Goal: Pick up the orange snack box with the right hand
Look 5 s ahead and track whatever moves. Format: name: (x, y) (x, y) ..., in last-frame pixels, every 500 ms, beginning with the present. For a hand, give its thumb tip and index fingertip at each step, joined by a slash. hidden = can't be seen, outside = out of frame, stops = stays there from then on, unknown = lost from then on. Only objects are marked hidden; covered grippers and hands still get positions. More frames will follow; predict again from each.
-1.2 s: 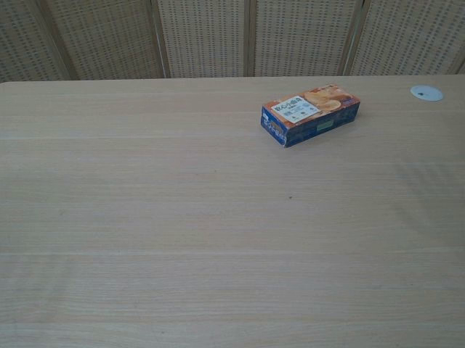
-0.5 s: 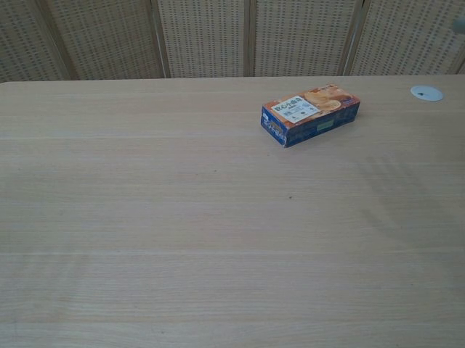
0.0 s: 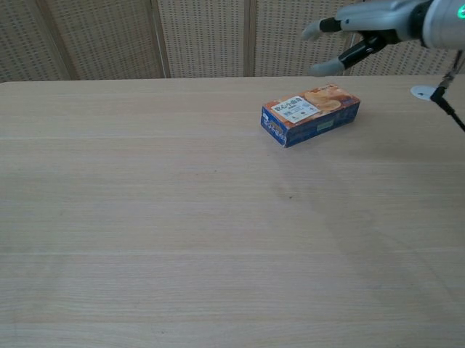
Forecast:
orange and blue snack box: (310, 115) (310, 115) (313, 117) (332, 125) (353, 135) (353, 135) (353, 135) (353, 134) (356, 135) (358, 136) (360, 138)
five-fingered robot hand: (310, 71)/(303, 38) (294, 102)/(291, 75) (307, 123)/(305, 97) (357, 133)/(353, 106) (415, 137)/(403, 106) (394, 131)/(356, 96) (360, 139)/(324, 109) (352, 141)/(317, 114) (355, 142)/(319, 115) (365, 150)/(326, 115) (365, 152)/(320, 119)

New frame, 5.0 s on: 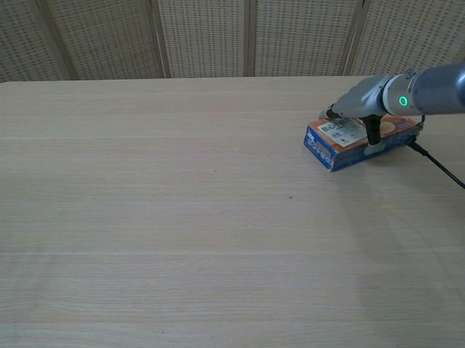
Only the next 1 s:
orange and blue snack box: (360, 138) (365, 123) (370, 58)
five-fingered robot hand: (365, 152)/(320, 119) (364, 138)/(326, 99) (370, 76)/(337, 34)

